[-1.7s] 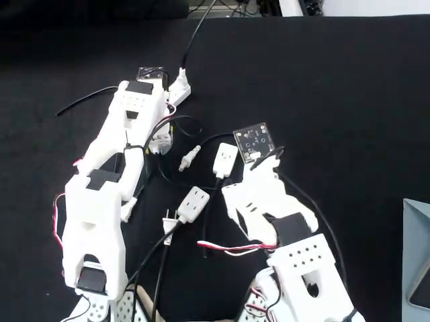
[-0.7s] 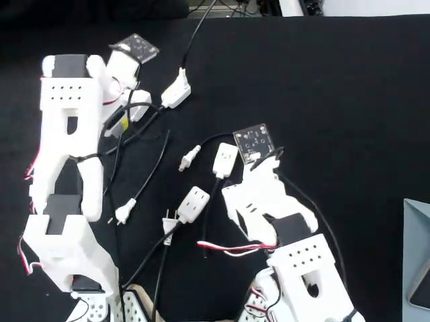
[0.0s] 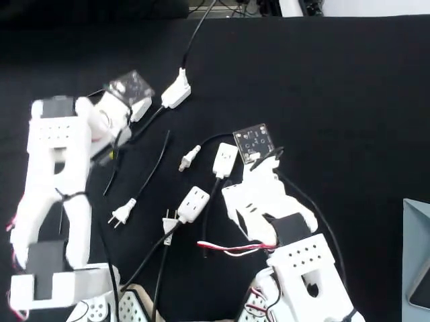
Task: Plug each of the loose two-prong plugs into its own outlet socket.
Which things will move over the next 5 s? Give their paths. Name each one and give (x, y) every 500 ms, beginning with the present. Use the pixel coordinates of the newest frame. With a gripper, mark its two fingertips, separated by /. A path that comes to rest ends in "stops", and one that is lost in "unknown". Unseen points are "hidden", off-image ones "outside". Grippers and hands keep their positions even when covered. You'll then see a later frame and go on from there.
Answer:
white two-prong plug with black cord: (125, 211) (125, 211) (125, 211) (125, 211) (127, 208) hidden hidden (163, 125) (164, 139) (164, 150) (166, 155)
left gripper: (99, 148)/(114, 158) (106, 177)/(120, 186) (108, 180)/(123, 189) (121, 198)/(137, 205) (125, 202)/(136, 208) (139, 179)/(149, 182) (153, 146)/(165, 149) (163, 116)/(175, 119) (164, 124)/(176, 127) (164, 133)/(175, 136) (167, 138)/(178, 141)
right gripper: (226, 182)/(241, 176) (226, 182)/(241, 176) (226, 182)/(241, 176) (226, 182)/(241, 176) (226, 182)/(241, 176) (236, 178)/(251, 173) (231, 171)/(246, 165) (213, 165)/(227, 157) (191, 167)/(205, 155) (174, 180)/(186, 164) (174, 177)/(188, 158)

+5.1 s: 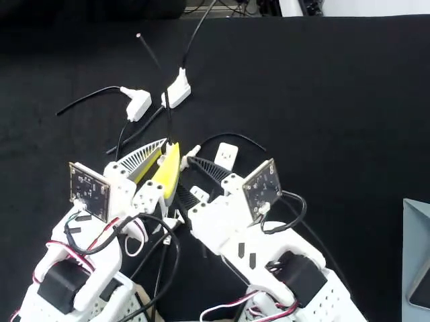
white two-prong plug with black cord: (167, 156) (176, 168) (181, 169) (191, 177) (193, 176) (181, 152) (187, 166) (206, 205) (217, 228) stops
left gripper: (167, 139)/(178, 142) (180, 151)/(190, 156) (185, 154)/(195, 160) (196, 162)/(206, 168) (193, 160)/(204, 166) (168, 136)/(181, 138) (139, 133)/(157, 132) (109, 143)/(132, 141) (85, 161)/(111, 159) (80, 180)/(103, 179) (83, 183)/(105, 183)
right gripper: (174, 176)/(188, 157) (176, 180)/(193, 158) (190, 193)/(208, 172) (189, 195)/(205, 169) (191, 189)/(203, 172) (201, 174)/(208, 167) (207, 168)/(214, 165) (212, 170)/(220, 166) (209, 167)/(220, 162) (194, 157)/(210, 153) (182, 152)/(201, 149)

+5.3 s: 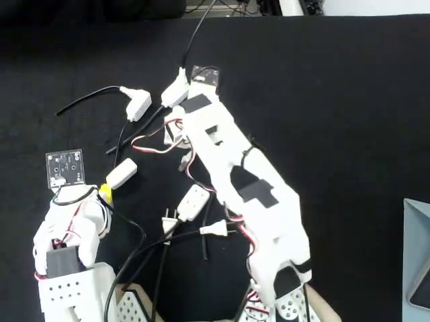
white two-prong plug with curved black cord: (189, 158) (188, 158) (190, 153) (192, 148) (189, 160) (187, 172) (182, 185) (178, 197) (176, 199) (179, 207) (182, 198)
left gripper: (83, 184)/(105, 184) (83, 184)/(105, 184) (83, 184)/(105, 184) (83, 184)/(105, 184) (101, 165)/(124, 164) (119, 145)/(143, 144) (132, 142)/(156, 142) (141, 142)/(166, 144) (142, 144)/(168, 148) (157, 155)/(182, 162) (145, 151)/(171, 157)
right gripper: (180, 153)/(199, 148) (183, 157)/(193, 153) (185, 152)/(195, 149) (187, 147)/(197, 144) (185, 163)/(195, 158) (183, 179)/(193, 172) (178, 194)/(187, 185) (173, 205)/(182, 195) (168, 205)/(177, 195) (169, 212)/(177, 202) (171, 203)/(180, 193)

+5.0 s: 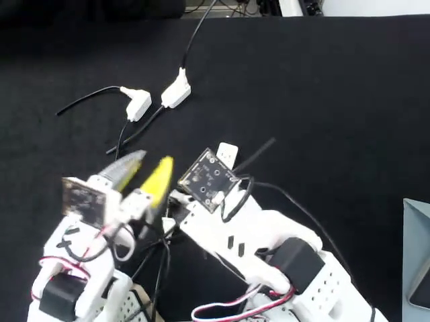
white two-prong plug with curved black cord: (182, 198) (194, 184) hidden hidden hidden hidden (184, 176) hidden hidden hidden hidden
white outlet socket with black cord: hidden (122, 174) (122, 174) (124, 175) (135, 182) (142, 185) stops
left gripper: (145, 151)/(171, 157) (95, 159)/(122, 158) (89, 167)/(113, 169) (99, 168)/(117, 172) (113, 175)/(130, 179) (126, 176)/(142, 179) (85, 179)/(103, 179) (65, 185)/(83, 182) (58, 193)/(77, 188) stops
right gripper: (171, 203)/(180, 193) (185, 189)/(193, 182) (199, 190)/(208, 184) (200, 190)/(208, 184) (200, 191)/(209, 185) (200, 191)/(209, 185) (182, 184)/(191, 177) (164, 180)/(173, 172) (147, 178)/(155, 170) (146, 179)/(154, 172) (144, 181)/(152, 174)

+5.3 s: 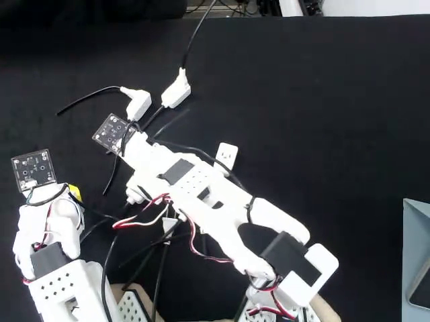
white outlet socket with black cord: (140, 187) (141, 189) (141, 191) (142, 192) (144, 192) (146, 192) (146, 192) (146, 192) (146, 192) (147, 167) (150, 128)
left gripper: (56, 191)/(75, 186) (56, 191)/(75, 186) (56, 191)/(75, 186) (62, 190)/(81, 186) (71, 189)/(92, 187) (80, 188)/(102, 187) (83, 187)/(107, 187) (98, 188)/(125, 194) (118, 190)/(149, 200) (129, 165)/(157, 174) (139, 126)/(158, 133)
right gripper: (143, 182)/(151, 174) (144, 182)/(153, 175) (145, 183)/(154, 176) (154, 183)/(164, 175) (168, 183)/(180, 173) (182, 184)/(196, 171) (207, 182)/(222, 172) (223, 177)/(240, 171) stops

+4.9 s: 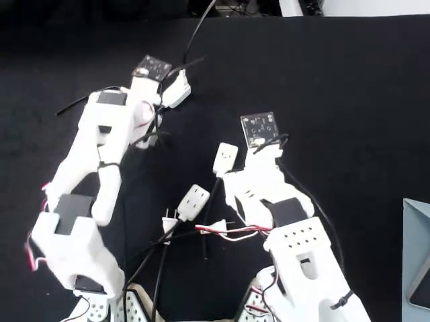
white two-prong plug with black cord: (217, 228) (217, 228) (217, 228) (217, 228) (217, 228) (217, 228) (217, 228) hidden hidden (245, 200) (245, 200)
white two-prong plug with curved black cord: hidden hidden (171, 101) (188, 120) stops
white outlet socket with black cord: (148, 134) (155, 116) (160, 116) (166, 121) (168, 121) stops
left gripper: (137, 132)/(157, 140) (143, 103)/(165, 110) (129, 89)/(155, 97) (106, 106)/(130, 114) (96, 138)/(116, 143) (86, 169)/(102, 172) (81, 189)/(94, 190) (83, 191)/(96, 192) stops
right gripper: (226, 175)/(243, 170) (226, 175)/(243, 170) (228, 182)/(244, 177) (227, 199)/(243, 192) (220, 214)/(232, 203) (213, 228)/(222, 214) (211, 236)/(219, 222) (219, 235)/(224, 225) (228, 211)/(236, 205) (237, 199)/(247, 194) (237, 199)/(247, 194)

